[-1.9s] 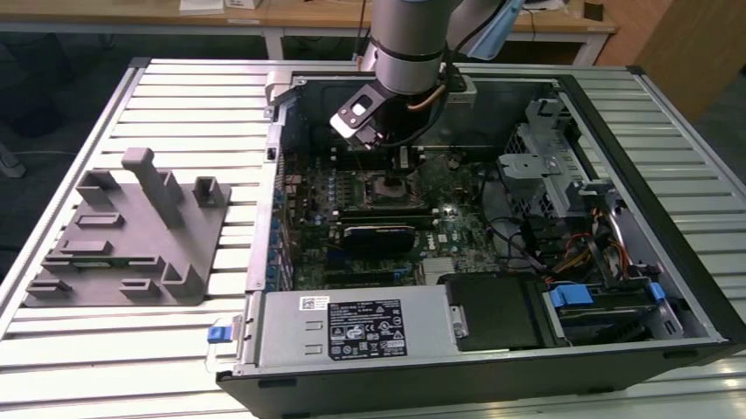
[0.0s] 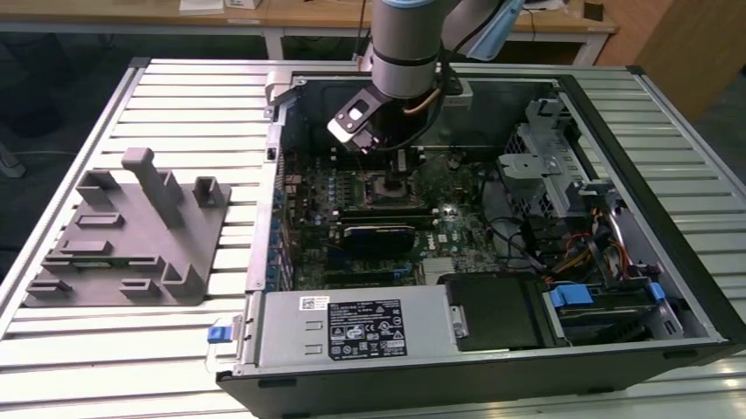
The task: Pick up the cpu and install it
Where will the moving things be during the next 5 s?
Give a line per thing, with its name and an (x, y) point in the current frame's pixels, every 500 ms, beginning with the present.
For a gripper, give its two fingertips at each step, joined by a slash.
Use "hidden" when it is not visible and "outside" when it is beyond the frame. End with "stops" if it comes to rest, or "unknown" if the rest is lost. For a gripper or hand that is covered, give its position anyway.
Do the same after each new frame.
gripper: (391, 186)/(391, 186) (391, 187)/(391, 186) (391, 187)/(391, 186) (391, 187)/(391, 187) (391, 187)/(391, 187) (391, 184)/(391, 184) (392, 178)/(392, 178) (393, 170)/(393, 170) (395, 162)/(395, 162) (396, 155)/(396, 155) (396, 153)/(396, 153)

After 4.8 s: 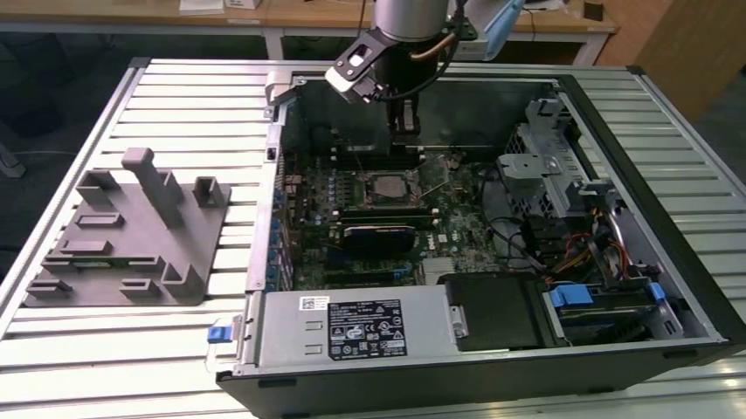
gripper: (396, 153)/(396, 153) (396, 153)/(396, 153) (396, 153)/(396, 153) (396, 153)/(396, 153) (401, 153)/(401, 153) (406, 153)/(406, 153) (410, 153)/(410, 153) (416, 153)/(416, 153) (423, 153)/(423, 153) (429, 153)/(429, 153) (438, 153)/(438, 153)

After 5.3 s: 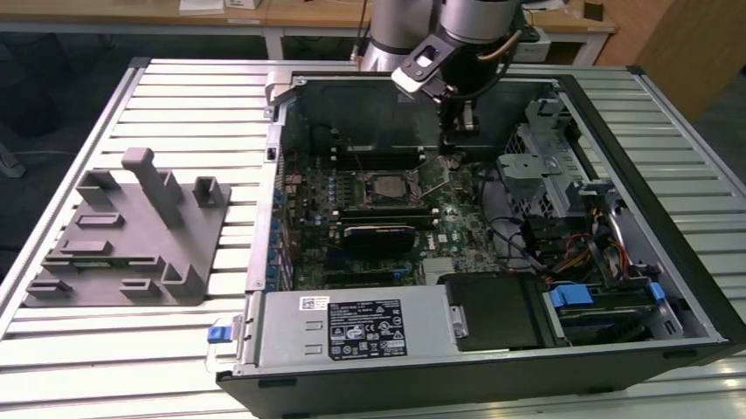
metal CPU socket cover: (431, 177) (431, 177) (431, 177) (431, 177) (431, 177) (431, 177) (430, 176) (429, 176) (424, 175) (418, 174) (412, 174)
gripper: (445, 153)/(445, 153) (456, 154)/(455, 154) (462, 157)/(462, 157) (462, 162)/(462, 161) (461, 166)/(461, 165) (461, 166)/(461, 166) (458, 166)/(458, 166) (451, 167)/(451, 166) (442, 167)/(441, 166) (431, 167)/(431, 167) (420, 167)/(420, 167)

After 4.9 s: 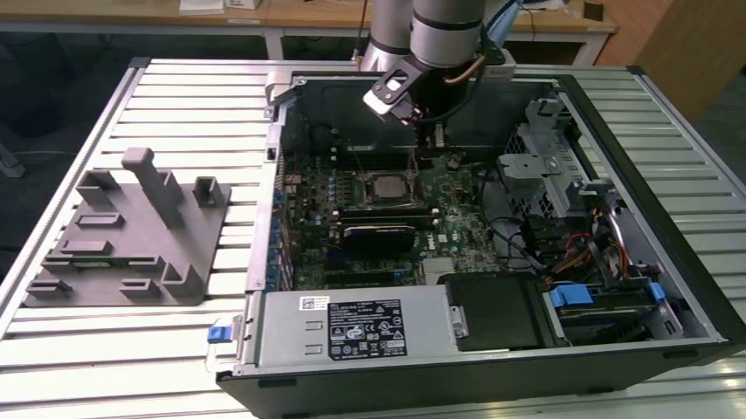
metal CPU socket cover: (414, 173) (407, 174) (398, 180) (390, 186) stops
gripper: (422, 167)/(422, 167) (413, 167)/(413, 167) (412, 167)/(412, 167) (411, 168)/(411, 167) (411, 168)/(411, 167) (403, 168)/(403, 167) (397, 168)/(397, 168) stops

